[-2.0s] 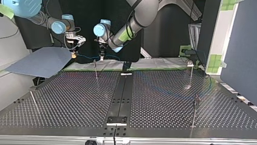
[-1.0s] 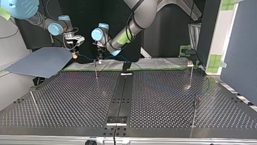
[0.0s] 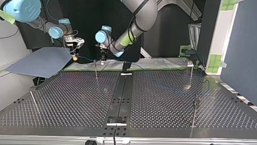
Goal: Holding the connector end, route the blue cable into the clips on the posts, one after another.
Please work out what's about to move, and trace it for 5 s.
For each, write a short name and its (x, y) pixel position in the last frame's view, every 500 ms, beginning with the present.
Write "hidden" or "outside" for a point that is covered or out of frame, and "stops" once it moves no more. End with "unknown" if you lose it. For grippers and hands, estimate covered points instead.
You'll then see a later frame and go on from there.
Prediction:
blue cable: (151, 79) (151, 78) (151, 77) (150, 77) (150, 77) (150, 78) (149, 78) (150, 79) (150, 78) (151, 76) (153, 74)
robot's left gripper: (102, 63) (101, 64) (102, 67) (103, 70) (104, 73) (105, 75) (106, 76) (106, 74) (106, 72) (105, 71) (105, 65)
robot's right gripper: (76, 57) (76, 58) (77, 60) (76, 64) (75, 66) (74, 67) stops

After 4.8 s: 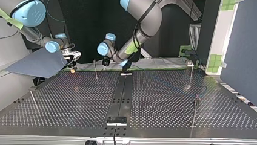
blue cable: (152, 76) (154, 71) (153, 72) stops
robot's left gripper: (105, 67) (101, 65) (98, 60) (96, 61) (99, 59) (101, 60) (101, 60) (99, 59) (97, 59) (95, 59) (94, 64)

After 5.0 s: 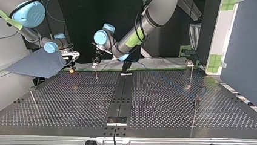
robot's left gripper: (94, 64) (95, 65) (98, 62) (101, 58) (107, 52) (114, 45) (122, 41) (128, 31) (136, 29) (138, 32) (138, 32)
robot's right gripper: (73, 69) (73, 69) (73, 69) (74, 69) (74, 69) (73, 69) (69, 72) (63, 73) (61, 73) (64, 72) (64, 72)

